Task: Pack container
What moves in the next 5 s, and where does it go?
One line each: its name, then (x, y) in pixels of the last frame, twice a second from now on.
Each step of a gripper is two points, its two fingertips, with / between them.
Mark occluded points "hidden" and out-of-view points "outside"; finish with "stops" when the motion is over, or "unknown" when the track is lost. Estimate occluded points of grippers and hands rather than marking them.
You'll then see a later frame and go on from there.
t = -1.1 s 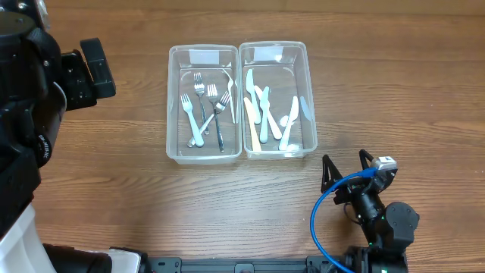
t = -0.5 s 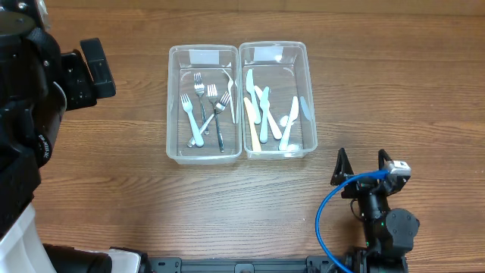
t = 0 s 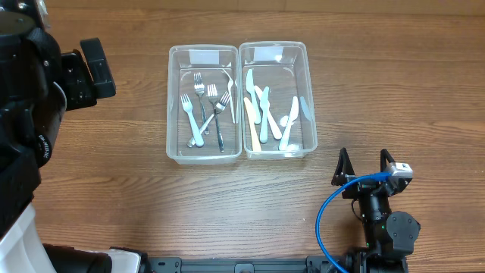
robot's left gripper: (24, 62)/(95, 49) (24, 62)/(95, 49) (24, 62)/(95, 49) (23, 36)/(94, 22) (69, 19)/(125, 7) (65, 102)/(116, 86) (79, 150)/(122, 134) (86, 165)/(127, 149) (94, 169)/(132, 154) stops

